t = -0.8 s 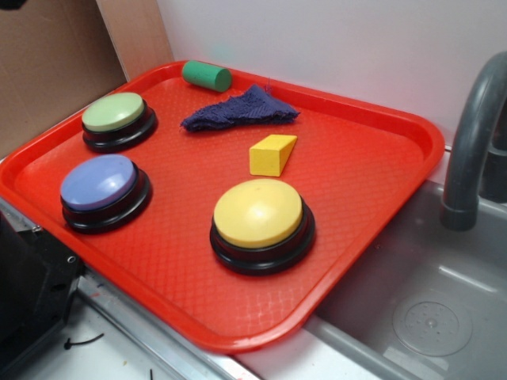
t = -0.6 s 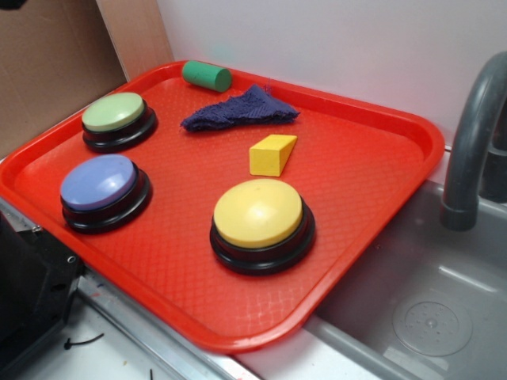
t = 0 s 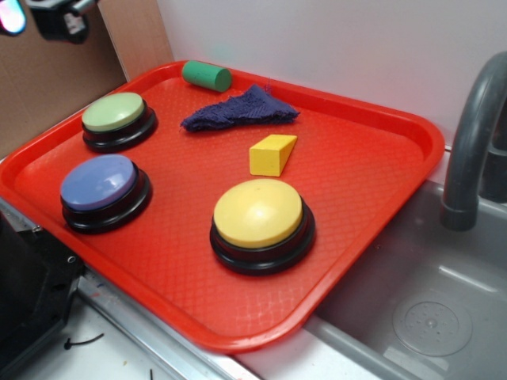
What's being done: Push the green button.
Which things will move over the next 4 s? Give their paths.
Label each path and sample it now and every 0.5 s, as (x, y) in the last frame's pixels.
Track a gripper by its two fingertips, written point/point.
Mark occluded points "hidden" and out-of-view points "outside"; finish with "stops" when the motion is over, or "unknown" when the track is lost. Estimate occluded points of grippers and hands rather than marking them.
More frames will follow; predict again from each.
robot's right gripper: (24, 30)/(75, 37) (63, 74)/(115, 76) (80, 105)/(129, 107) (86, 113)/(135, 116) (73, 101)/(124, 106) (71, 88)/(121, 94) (67, 72)/(119, 77) (64, 67)/(116, 70) (67, 52)/(119, 54)

